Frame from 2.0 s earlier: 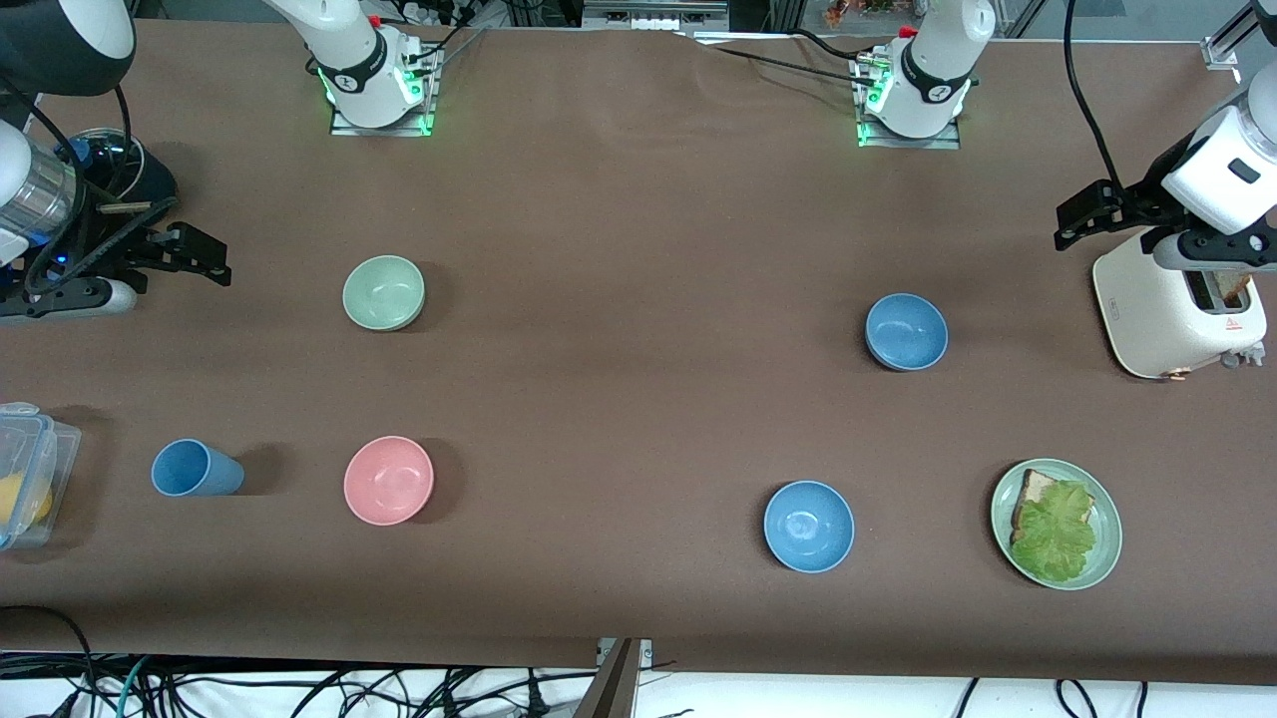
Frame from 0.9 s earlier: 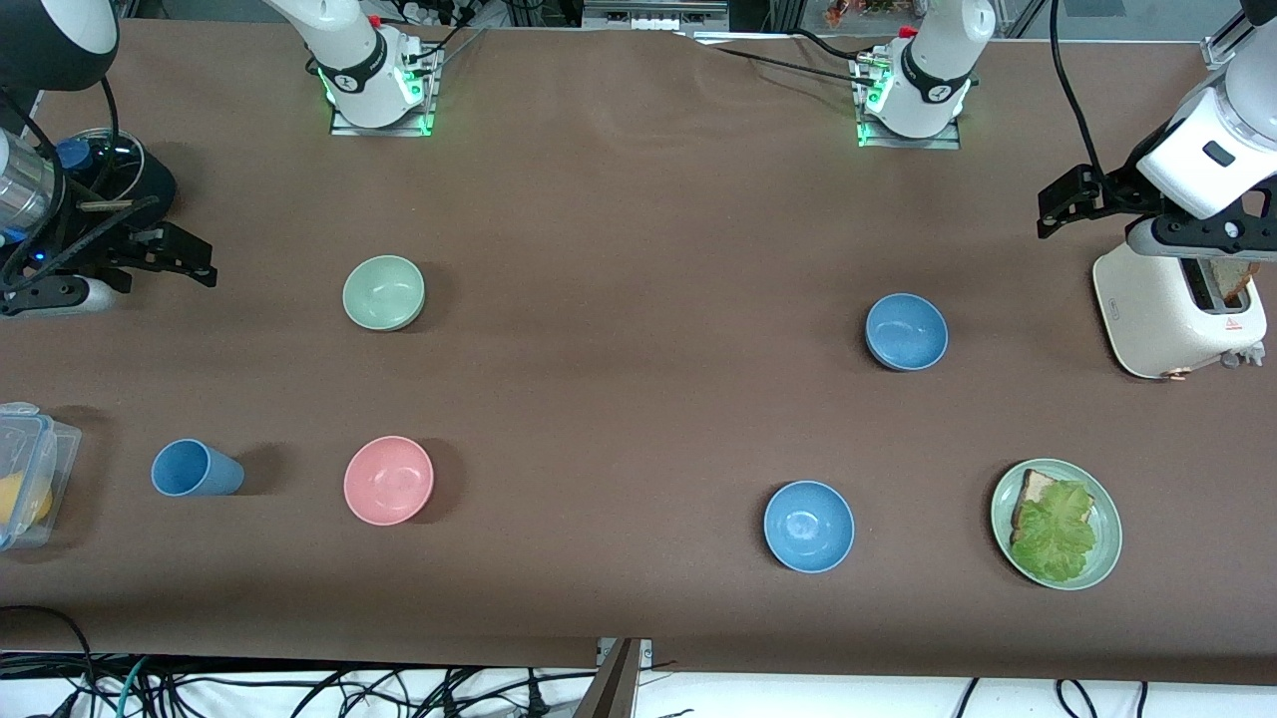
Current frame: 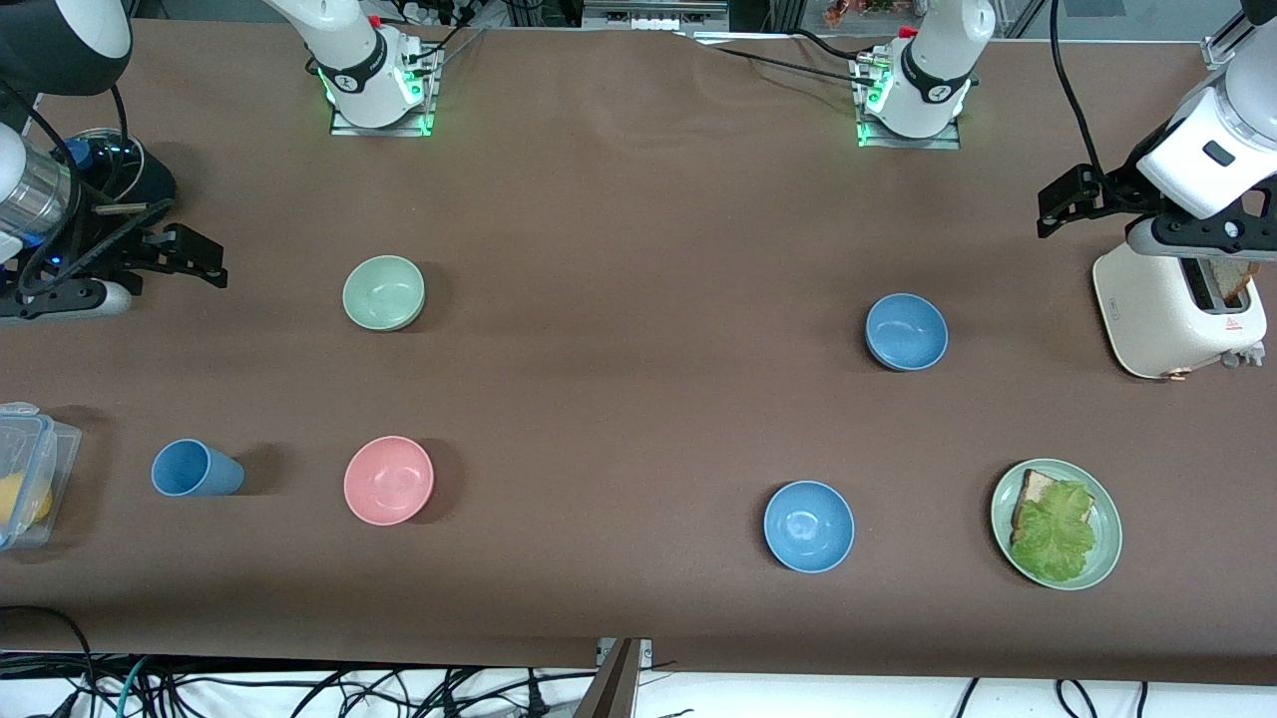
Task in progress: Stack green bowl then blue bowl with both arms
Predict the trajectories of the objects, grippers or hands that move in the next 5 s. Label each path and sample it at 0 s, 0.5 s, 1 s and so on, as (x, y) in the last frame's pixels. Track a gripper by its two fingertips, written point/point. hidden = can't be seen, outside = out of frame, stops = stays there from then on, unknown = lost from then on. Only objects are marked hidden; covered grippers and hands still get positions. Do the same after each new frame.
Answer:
green bowl: (383, 293) (383, 293) (383, 293) (383, 293) (383, 293) (383, 293) (383, 293) (383, 293) (404, 300) (450, 316) (496, 331)
robot's right gripper: (144, 286)/(220, 279) (145, 287)/(221, 280) (145, 287)/(221, 280) (150, 290)/(225, 283) (169, 296)/(241, 290) (212, 288)/(277, 282) (279, 296)/(334, 289) (313, 307)/(361, 302) (334, 312)/(363, 308) (357, 313)/(362, 312) (416, 335)/(419, 334)

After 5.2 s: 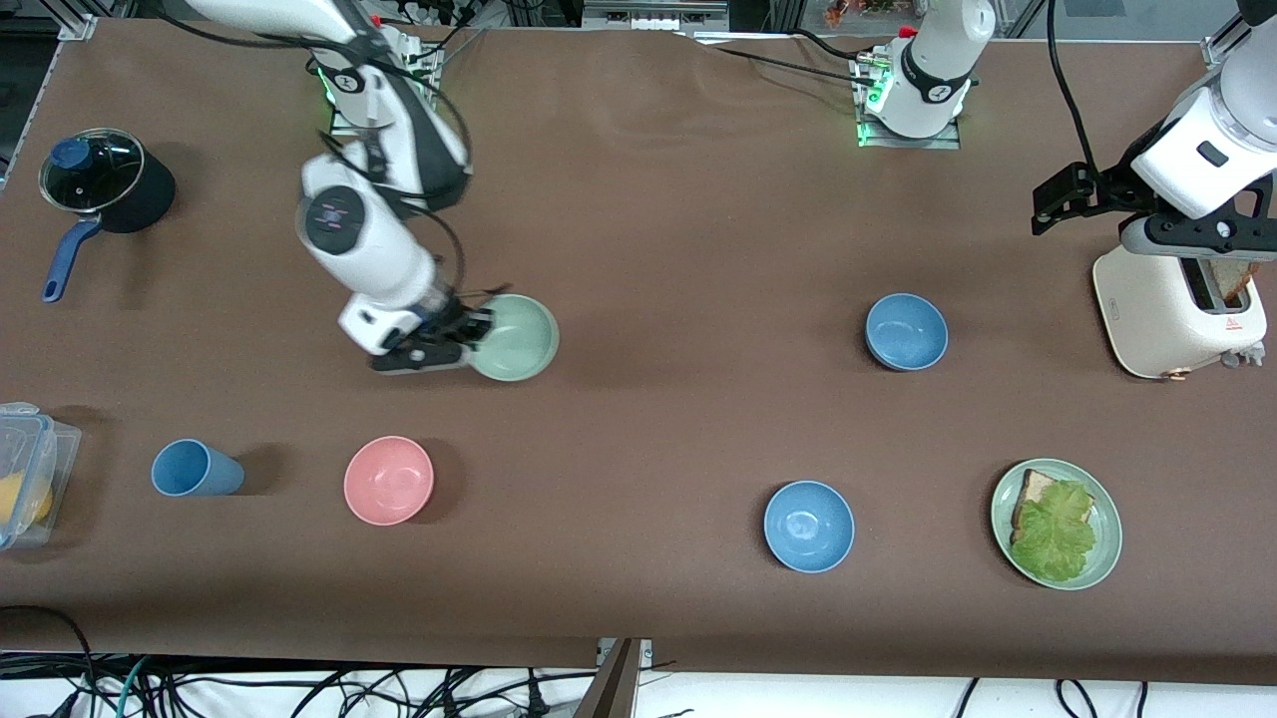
green bowl: (513, 337) (578, 342) (643, 347) (666, 349) stops
blue bowl: (906, 331) (906, 331) (906, 331) (906, 331) (906, 331) (906, 331) (906, 331) (905, 331) (901, 329) (895, 329) (819, 332)
robot's left gripper: (1037, 227)/(1117, 232) (1037, 227)/(1117, 232) (1037, 227)/(1117, 232) (1035, 226)/(1114, 232) (1008, 257)/(1080, 262) (960, 324)/(1020, 333) (920, 327)/(972, 338) (915, 332)/(953, 340) (932, 338)/(935, 339) (938, 341)/(940, 341) (827, 331)/(830, 332)
robot's right gripper: (473, 345)/(476, 345) (620, 342)/(622, 342) (618, 353)/(636, 355) (484, 366)/(542, 373) (349, 302)/(414, 309) (216, 242)/(284, 246) (182, 250)/(251, 252) (171, 241)/(240, 245) (167, 239)/(236, 243) (153, 236)/(223, 241) (146, 232)/(219, 238)

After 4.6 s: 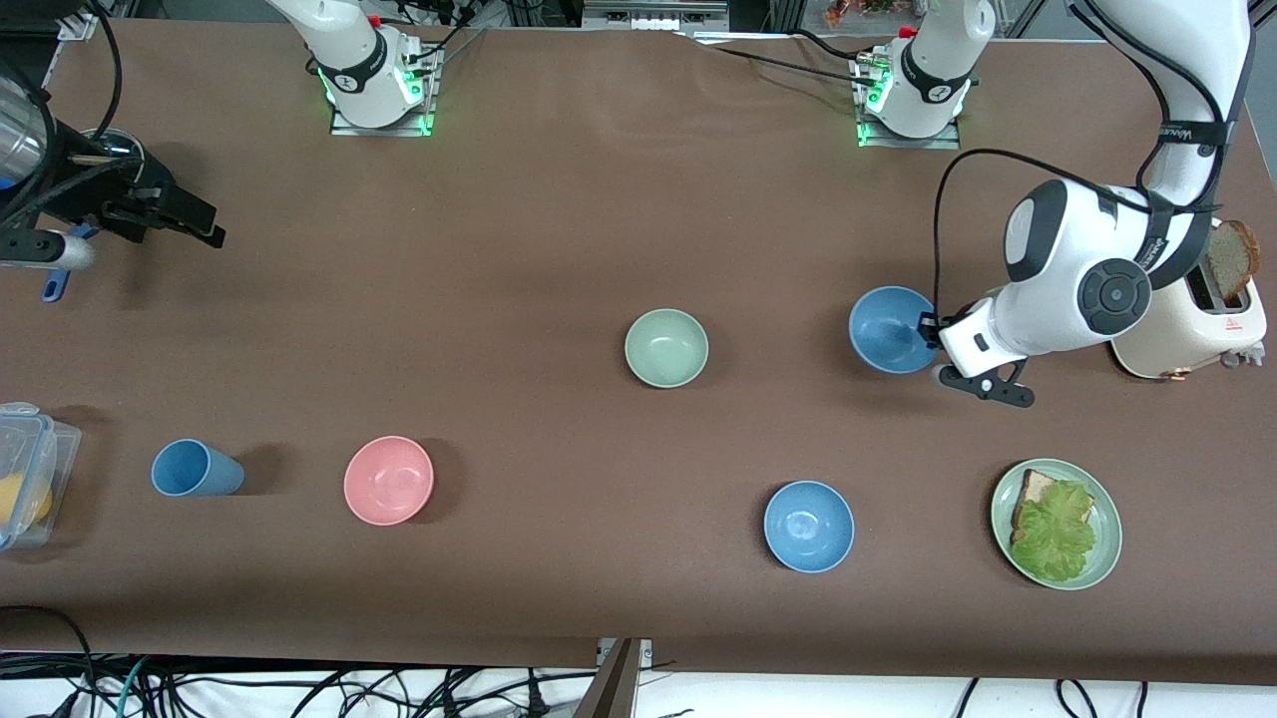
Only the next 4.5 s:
blue bowl: (894, 329) (809, 333) (725, 337) (668, 340) stops
robot's left gripper: (931, 341)/(934, 342) (813, 333)/(816, 334) (729, 359)/(732, 360) (705, 346)/(707, 347) (692, 346)/(705, 350) (720, 349)/(772, 361) (859, 318)/(927, 324) (1002, 282)/(1079, 292) (1038, 239)/(1118, 248) (1038, 244)/(1116, 252)
robot's right gripper: (148, 236)/(219, 240) (150, 234)/(222, 239) (159, 245)/(230, 250) (150, 257)/(220, 264) (143, 273)/(214, 280) (146, 273)/(217, 280) (150, 273)/(222, 279) (166, 272)/(242, 273) stops

